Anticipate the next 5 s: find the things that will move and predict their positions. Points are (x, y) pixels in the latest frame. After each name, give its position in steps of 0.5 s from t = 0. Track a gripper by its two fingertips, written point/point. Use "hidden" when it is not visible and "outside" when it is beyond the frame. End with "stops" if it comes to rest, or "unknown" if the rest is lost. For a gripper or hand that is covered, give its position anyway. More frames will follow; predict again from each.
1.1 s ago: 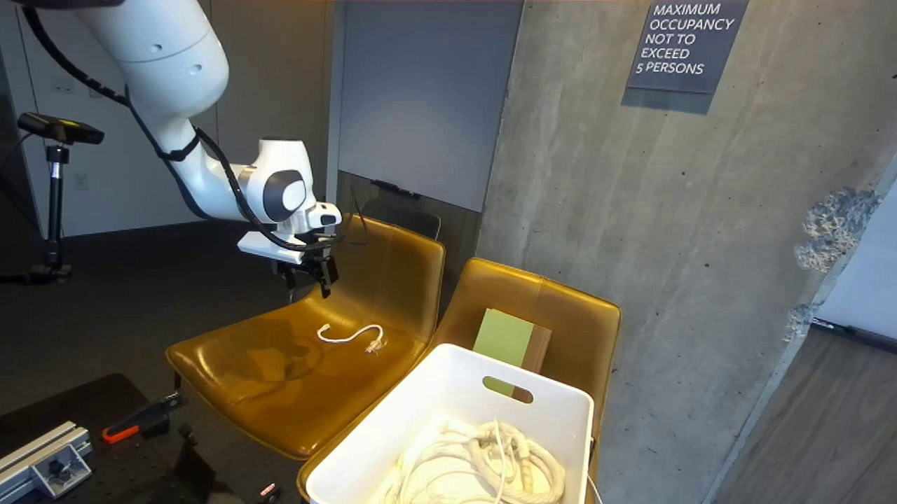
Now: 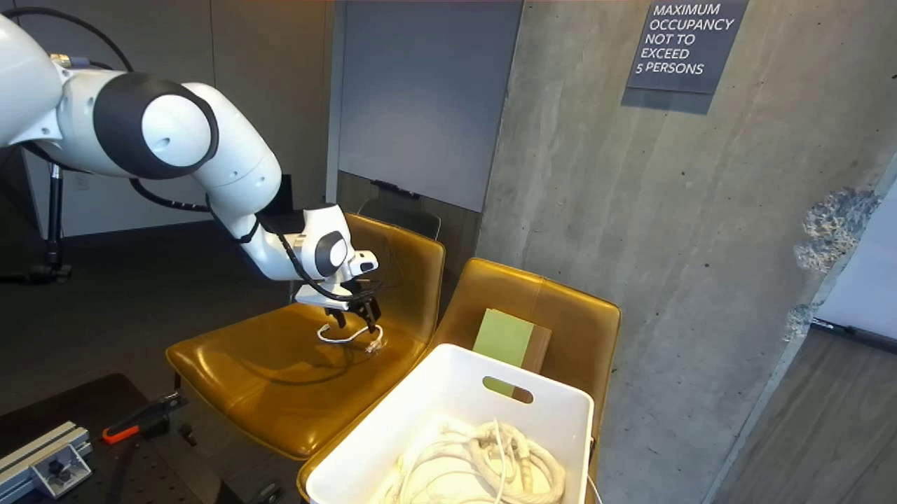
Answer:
short white rope: (352, 336) (352, 336) (353, 338) (359, 339) (369, 332) (403, 313) (465, 283) (518, 310) (491, 372) (462, 384) (455, 459)
gripper: (373, 329)/(346, 325) (378, 343)/(351, 339) (379, 345)/(354, 341) (376, 349)/(366, 348) (370, 347)/(370, 347) (397, 308)/(397, 308) (471, 280)/(471, 280) (536, 308)/(536, 308) (501, 383)/(501, 383) (476, 387)/(473, 387) (482, 384)/(444, 380)

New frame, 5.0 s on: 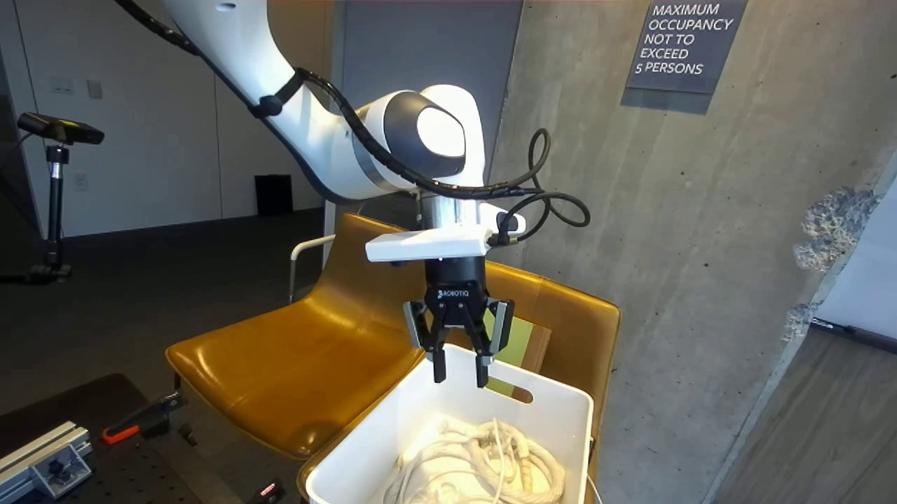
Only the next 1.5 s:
gripper: (482, 384)/(444, 380) (451, 360)/(391, 342) (393, 287)/(339, 253) (379, 258)/(326, 220)

